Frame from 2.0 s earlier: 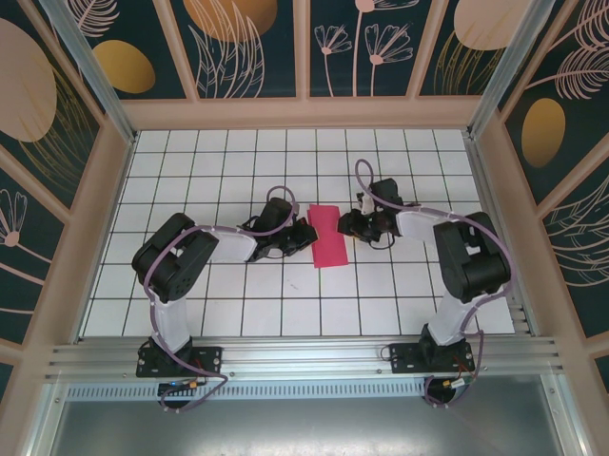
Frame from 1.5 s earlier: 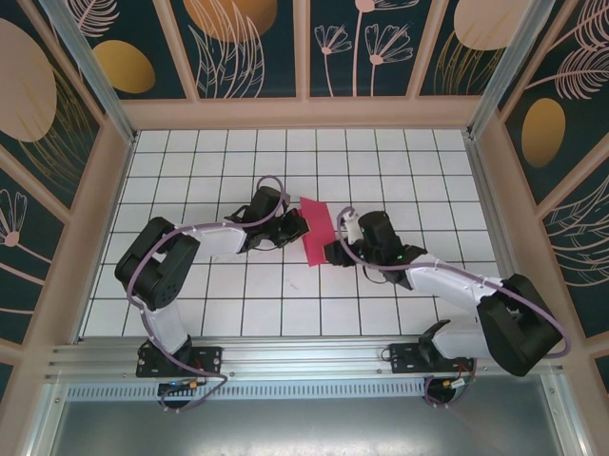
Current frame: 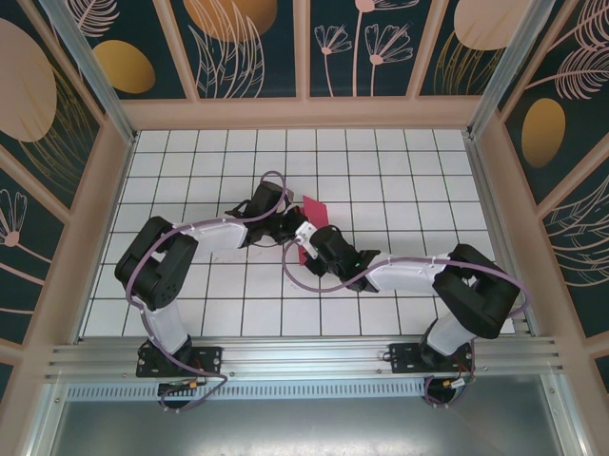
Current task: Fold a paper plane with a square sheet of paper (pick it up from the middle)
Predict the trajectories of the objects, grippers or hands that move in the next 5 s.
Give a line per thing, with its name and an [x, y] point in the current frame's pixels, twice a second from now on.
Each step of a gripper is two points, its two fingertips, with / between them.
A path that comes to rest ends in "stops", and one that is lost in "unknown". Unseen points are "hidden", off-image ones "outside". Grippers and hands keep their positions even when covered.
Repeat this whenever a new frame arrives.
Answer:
robot's left gripper: [309, 228]/[310, 228] [286, 218]/[301, 210] [283, 228]/[288, 226] [291, 241]/[292, 241] [298, 251]/[299, 251] stops
robot's right gripper: [308, 249]/[311, 247] [304, 250]/[305, 250] [306, 243]/[306, 243] [309, 248]/[309, 248] [310, 248]/[311, 248] [312, 245]/[312, 245] [312, 246]/[313, 246] [312, 246]/[314, 245] [316, 244]/[318, 243] stops

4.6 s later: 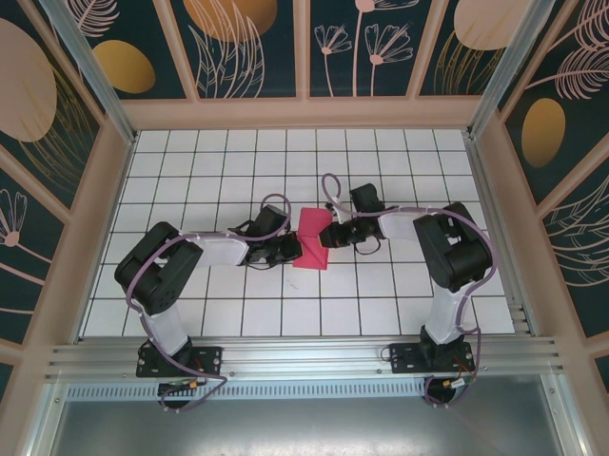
robot's left gripper: [298, 253]/[300, 253] [299, 253]/[300, 252] [299, 253]/[300, 252] [298, 253]/[300, 252] [299, 251]/[301, 250] [297, 252]/[299, 251] [297, 252]/[299, 251] [305, 231]/[306, 231] [310, 234]/[311, 233] [308, 241]/[309, 240] [304, 237]/[306, 236]

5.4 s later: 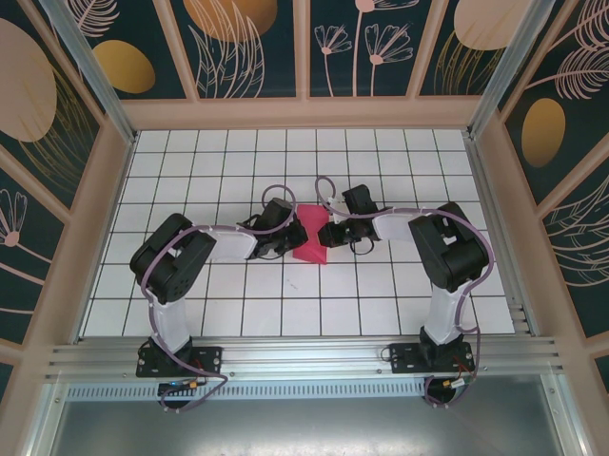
robot's right gripper: [319, 240]/[321, 240] [318, 240]/[320, 239] [317, 240]/[320, 239] [317, 240]/[319, 239] [317, 240]/[319, 239] [315, 238]/[322, 237] [316, 245]/[316, 244] [310, 251]/[311, 251] [314, 254]/[315, 254] [315, 255]/[315, 255] [319, 259]/[319, 259]

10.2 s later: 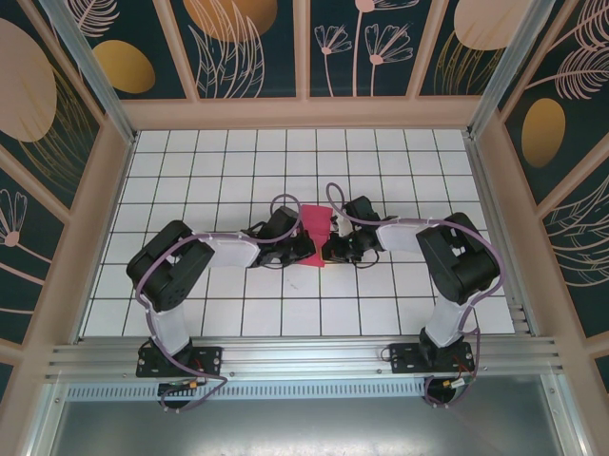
robot's left gripper: [312, 251]/[313, 250] [309, 244]/[310, 243] [308, 244]/[309, 243] [308, 243]/[309, 243] [308, 243]/[309, 243] [306, 242]/[307, 242] [297, 237]/[299, 236] [290, 228]/[293, 227] [305, 221]/[307, 220] [310, 229]/[312, 228] [313, 233]/[314, 232]
robot's right gripper: [323, 258]/[323, 258] [323, 258]/[323, 258] [319, 253]/[320, 253] [312, 258]/[313, 258] [315, 263]/[316, 263] [317, 264]/[317, 264] [318, 264]/[318, 264] [318, 264]/[319, 264] [318, 264]/[319, 264] [322, 246]/[330, 248] [322, 238]/[332, 240]

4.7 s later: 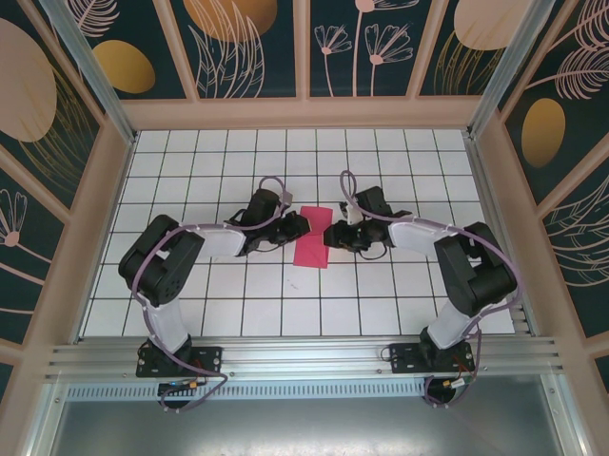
red folded paper: [313, 237] [313, 237] [313, 236] [312, 236] [312, 235] [317, 231] [332, 226] [328, 237] [321, 244] stops
robot's left gripper: [308, 229]/[311, 228] [314, 240]/[315, 239] [312, 246]/[313, 246] [312, 246]/[313, 246] [312, 246]/[313, 246] [311, 243]/[312, 243] [282, 208]/[286, 206] [238, 215]/[241, 213] [240, 218]/[244, 215] [301, 234]/[304, 232] [304, 245]/[309, 242]
robot's right gripper: [324, 242]/[333, 244] [322, 236]/[333, 239] [323, 237]/[332, 239] [321, 235]/[329, 239] [317, 235]/[325, 238] [321, 242]/[322, 242] [354, 205]/[355, 204] [322, 246]/[326, 243] [300, 252]/[317, 247] [341, 230]/[353, 233] [335, 240]/[346, 243]

